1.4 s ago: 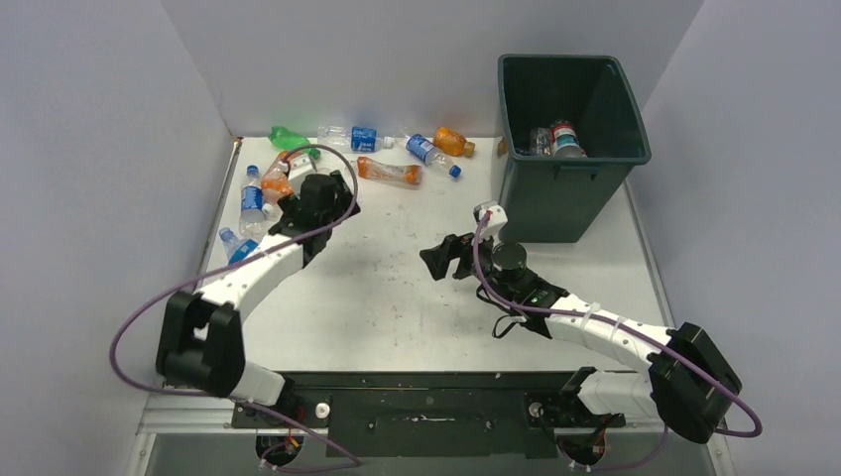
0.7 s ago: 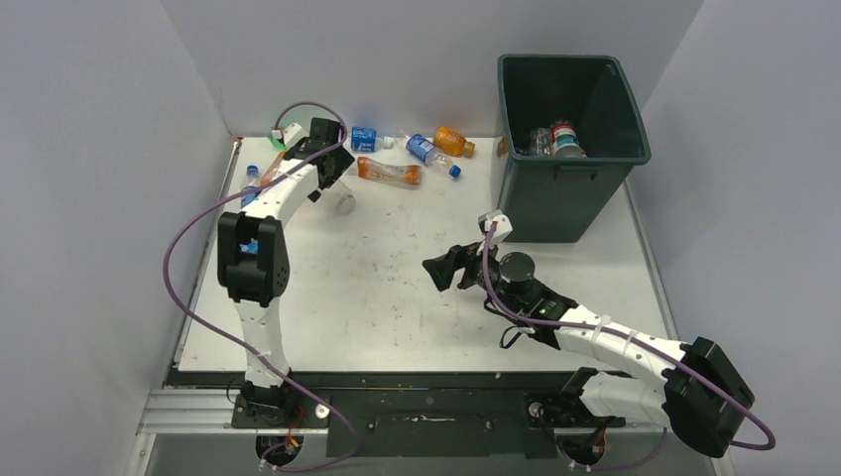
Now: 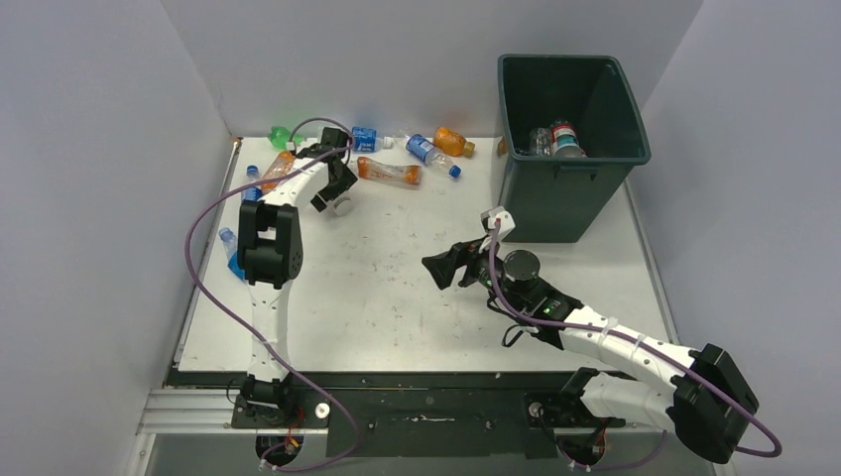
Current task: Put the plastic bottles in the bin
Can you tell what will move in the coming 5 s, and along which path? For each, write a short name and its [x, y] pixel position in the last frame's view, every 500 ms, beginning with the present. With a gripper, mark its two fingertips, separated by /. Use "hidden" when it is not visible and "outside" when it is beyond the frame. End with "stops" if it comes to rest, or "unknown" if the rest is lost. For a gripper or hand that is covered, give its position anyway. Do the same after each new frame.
clear plastic jar with silver lid: [338, 196] [345, 208] [353, 221] [364, 226] [366, 225] [371, 228] [394, 237] [420, 255] [423, 285] [420, 283] [414, 266]
robot's left gripper: [323, 208]/[343, 191] [332, 218]/[352, 201] [351, 242]/[363, 222] [365, 241]/[373, 221] [373, 245]/[381, 226] [369, 244]/[378, 226] [318, 221]/[353, 213] [382, 243]/[393, 293] [407, 258]/[403, 306] [410, 267]/[409, 300] [407, 261]/[422, 291]
robot's right gripper: [424, 259]/[452, 246] [425, 257]/[454, 244] [387, 275]/[416, 256] [371, 268]/[401, 251] [364, 259]/[394, 244] [371, 256]/[389, 248] [409, 247]/[430, 237] [438, 292]/[454, 275] [435, 305]/[448, 287] [432, 306]/[444, 287] [448, 269]/[474, 236]

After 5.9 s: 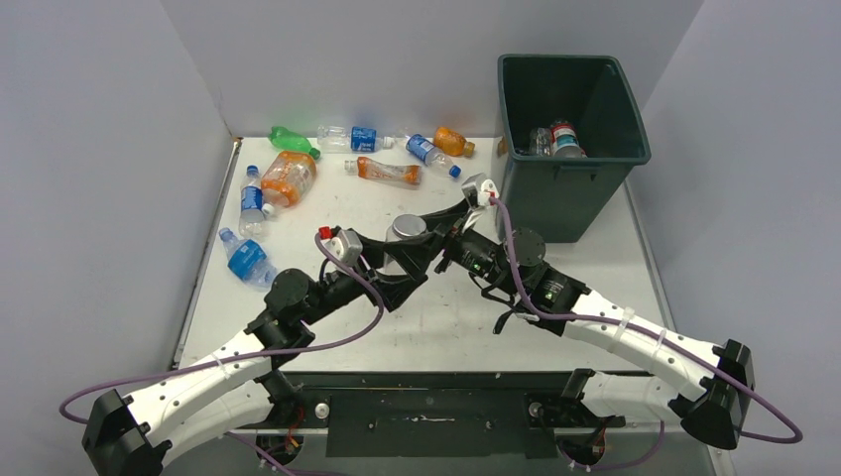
clear plastic jar with silver lid: [405, 243] [406, 247] hidden hidden hidden [526, 128] stops
crumpled capless bottle with light blue label: [247, 259] [247, 259] [247, 259] [247, 259] [247, 259] [247, 259] [247, 259] [247, 259] [247, 259] [247, 259] [261, 225]
robot's left gripper: [410, 248]/[426, 273] [407, 246]/[429, 281] [382, 230]/[413, 261] [370, 225]/[406, 253] [367, 224]/[404, 251] [366, 224]/[403, 249] [307, 220]/[354, 222] [248, 262]/[280, 235] [242, 290]/[264, 257] [247, 295]/[266, 269] [256, 287]/[268, 267]
robot's right gripper: [385, 244]/[411, 219] [384, 250]/[405, 229] [521, 108]/[568, 107] [608, 44]/[645, 64] [584, 44]/[617, 61] [566, 20]/[605, 41] [493, 114]/[529, 118] [409, 242]/[439, 234] [401, 271]/[429, 261] [403, 265]/[431, 255] [407, 263]/[435, 252]

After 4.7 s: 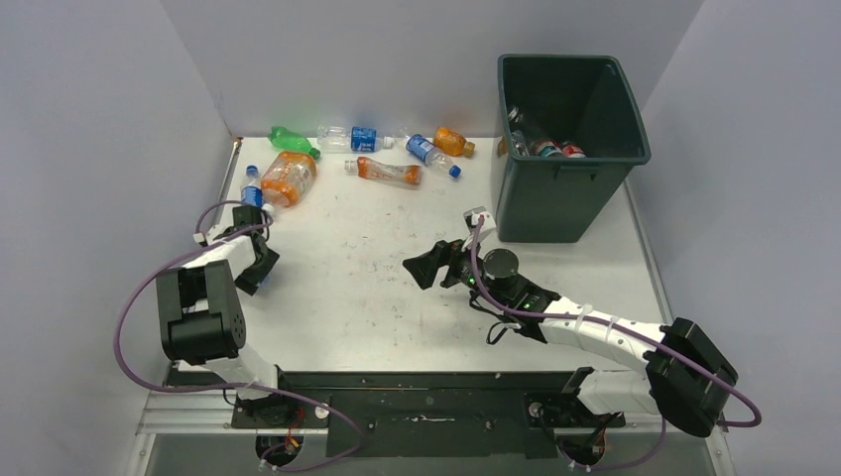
crumpled capless bottle with light blue label: [247, 259] [273, 195] [377, 180] [396, 220] [392, 208] [413, 217] [444, 226] [425, 252] [421, 255] [425, 253] [428, 252]
robot's left gripper: [252, 290]/[266, 271] [281, 248]/[299, 231] [365, 207]/[383, 217] [390, 231]/[402, 252] [385, 224]/[400, 241] [386, 228]/[408, 254] [407, 244]/[417, 284] [418, 256]/[416, 296] [420, 271]/[420, 274] stops
robot's right gripper: [405, 262]/[432, 251] [408, 259]/[436, 249] [418, 245]/[445, 226] [407, 247]/[427, 218] [393, 231]/[416, 203] [388, 211]/[397, 204] [435, 231]/[439, 222] [412, 269]/[413, 259] [409, 284]/[417, 241] [434, 228]/[460, 183] [423, 211]/[432, 201]

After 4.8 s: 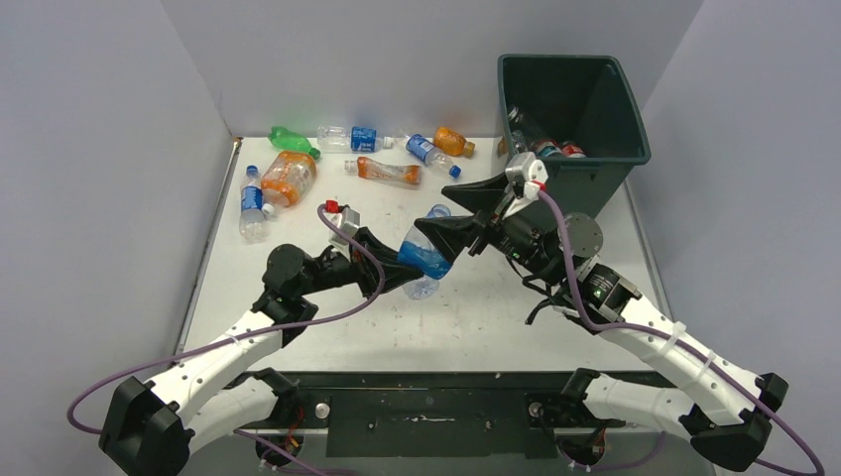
crumpled capless bottle with light blue label: [427, 252] [429, 252] [528, 164] [569, 97] [565, 76] [562, 78] [562, 82] hidden hidden [557, 141] [557, 141]
robot's left gripper: [422, 266]/[423, 269] [419, 249]/[426, 284] [392, 227]/[411, 260] [383, 224]/[406, 254] [381, 224]/[404, 255] [379, 223]/[403, 254] [366, 217]/[394, 244] [325, 210]/[363, 220] [304, 218]/[345, 214] [274, 223]/[316, 212] [235, 220]/[267, 198]
robot's right gripper: [417, 219]/[442, 189] [424, 213]/[434, 201] [566, 119]/[586, 116] [589, 39]/[609, 46] [611, 30]/[626, 40] [606, 42]/[619, 51] [583, 49]/[601, 60] [560, 29]/[597, 49] [489, 57]/[530, 61] [425, 240]/[456, 233] [422, 279]/[449, 270]

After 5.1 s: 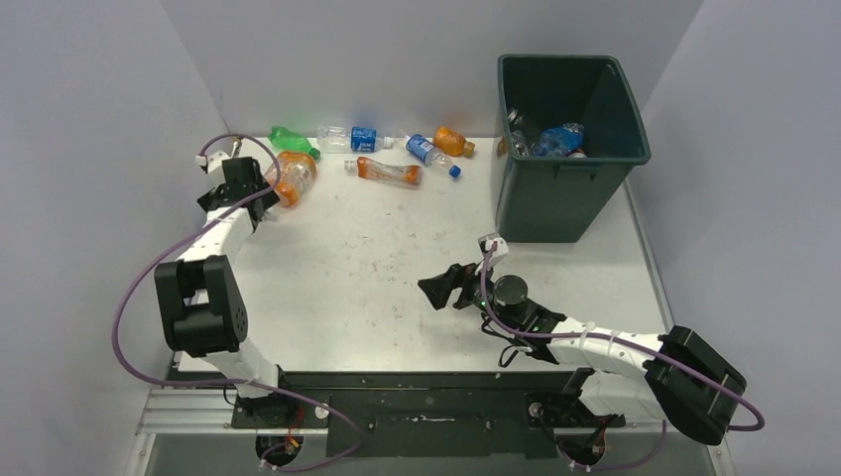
clear Pepsi bottle with blue cap: [251, 202] [251, 202] [240, 194] [230, 186] [330, 182] [425, 195] [445, 222] [440, 228] [429, 231] [419, 231] [415, 230]
robot's left gripper: [230, 222]/[262, 201] [227, 217]/[257, 199] [238, 227]/[263, 213] [237, 224]/[253, 213] [315, 158]/[336, 157] [403, 218]/[415, 236] [422, 236]/[432, 258] [424, 243]/[441, 289] [430, 259]/[440, 285] [425, 251]/[438, 276] [423, 249]/[438, 274]
robot's right gripper: [420, 282]/[447, 272] [415, 287]/[441, 276] [414, 287]/[439, 276] [414, 284]/[439, 273] [408, 272]/[434, 258] [438, 249]/[465, 225] [417, 232]/[437, 213] [406, 241]/[417, 224] [391, 262]/[406, 229] [415, 226]/[442, 188] [415, 188]/[448, 155]

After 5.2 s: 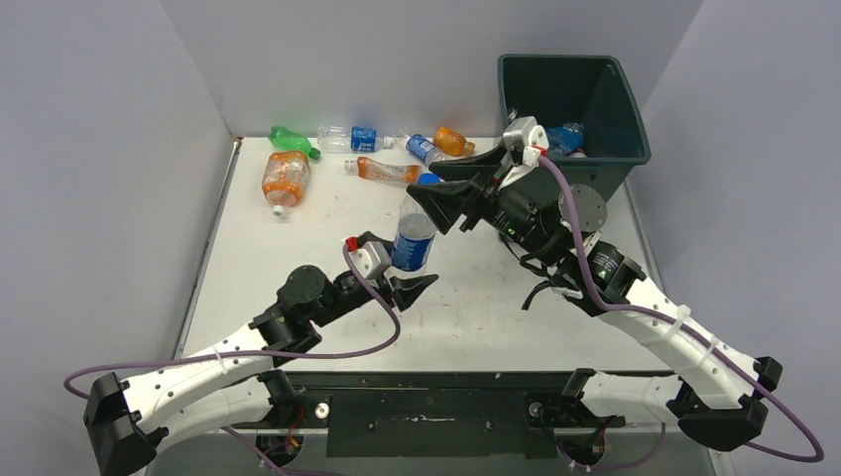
clear Pepsi bottle with blue cap: [415, 229] [431, 211] [492, 122] [549, 74] [598, 70] [570, 91] [556, 98] [560, 105] [570, 124] stops
robot's left gripper: [422, 249]/[437, 273] [399, 230]/[431, 267] [332, 209]/[379, 233] [325, 213]/[372, 234] [321, 215]/[369, 234] [325, 215]/[373, 234] [325, 215]/[373, 234] [321, 215]/[370, 233] [320, 215]/[369, 233] [316, 215]/[365, 230] [300, 210]/[347, 213]
robot's right gripper: [411, 183]/[430, 163] [422, 178]/[434, 166] [515, 66]/[537, 62] outside/[643, 3] [653, 23]/[668, 35] [618, 54]/[630, 65] [597, 61]/[608, 70] [587, 44]/[604, 55] [562, 53]/[598, 73] [490, 64]/[533, 71] [438, 232]/[472, 224]

